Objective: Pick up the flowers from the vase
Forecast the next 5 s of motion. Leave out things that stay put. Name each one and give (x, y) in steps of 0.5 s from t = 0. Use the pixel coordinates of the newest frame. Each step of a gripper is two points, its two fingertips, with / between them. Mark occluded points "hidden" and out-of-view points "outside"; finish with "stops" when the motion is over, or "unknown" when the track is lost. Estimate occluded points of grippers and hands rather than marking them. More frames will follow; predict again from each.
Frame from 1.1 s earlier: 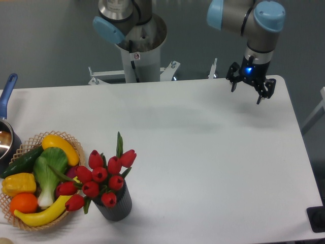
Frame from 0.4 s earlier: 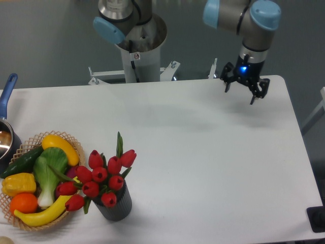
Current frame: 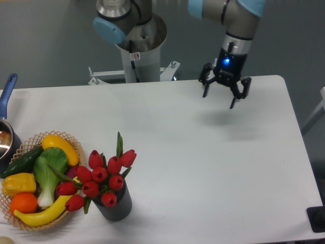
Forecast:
red tulip bouquet: (99, 179) (99, 179) (99, 179) (99, 179) (99, 179) (96, 178) (92, 176) (93, 173) (93, 168) (90, 161) (87, 153)
gripper: (231, 106)/(206, 96) (193, 122)/(168, 108) (161, 154)/(139, 132) (144, 179)/(125, 153) (127, 197)/(110, 168) (112, 198)/(97, 168) (100, 186)/(100, 185) (102, 184)/(102, 184) (102, 177)/(102, 177) (95, 172)/(95, 172) (95, 162)/(95, 162)

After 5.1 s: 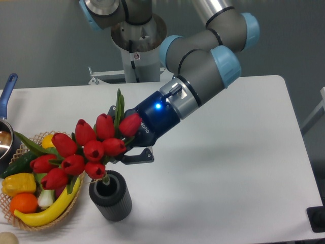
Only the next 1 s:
red tulip bouquet: (87, 151) (116, 144) (186, 146)
gripper: (95, 161)/(95, 161) (105, 157)/(105, 157) (192, 152)/(192, 152)

